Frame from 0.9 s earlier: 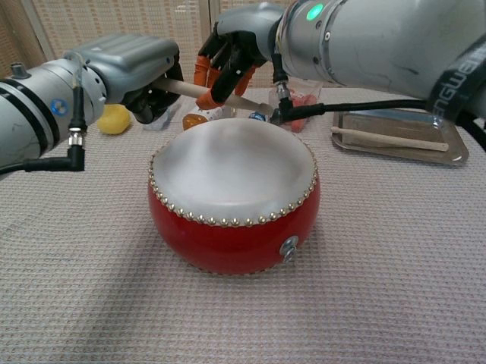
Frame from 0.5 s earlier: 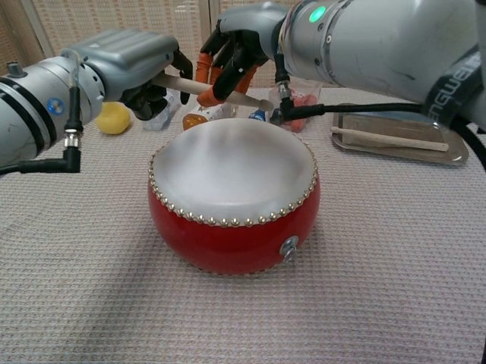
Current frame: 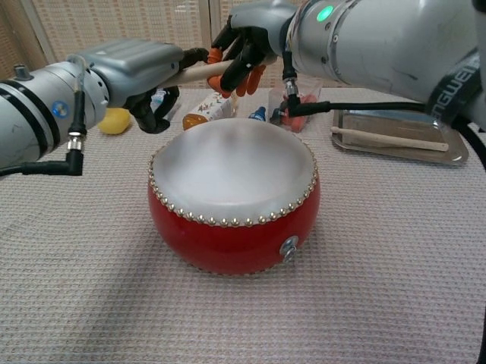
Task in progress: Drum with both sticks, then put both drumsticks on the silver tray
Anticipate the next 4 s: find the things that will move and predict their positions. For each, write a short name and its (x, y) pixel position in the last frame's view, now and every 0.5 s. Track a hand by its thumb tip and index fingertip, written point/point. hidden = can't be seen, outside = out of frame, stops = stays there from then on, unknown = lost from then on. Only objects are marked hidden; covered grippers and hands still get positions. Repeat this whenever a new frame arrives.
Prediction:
wooden drumstick: (213, 71) (207, 68) (237, 55) (349, 37) (397, 71) (397, 100) (381, 118) (382, 118) (381, 127)
left robot hand: (210, 58)/(158, 118) (184, 58)/(133, 116) (151, 55)/(100, 111) (108, 39)/(59, 102) (67, 42)/(18, 108) (47, 46)/(1, 113) (41, 47)/(0, 111) (9, 40)/(0, 104) outside
right robot hand: (210, 81)/(212, 64) (227, 73)/(229, 56) (269, 58)/(273, 42) (374, 47)/(379, 30) (421, 77)/(426, 62) (421, 104)/(424, 90) (410, 115)/(412, 85) (428, 95)/(421, 51) outside

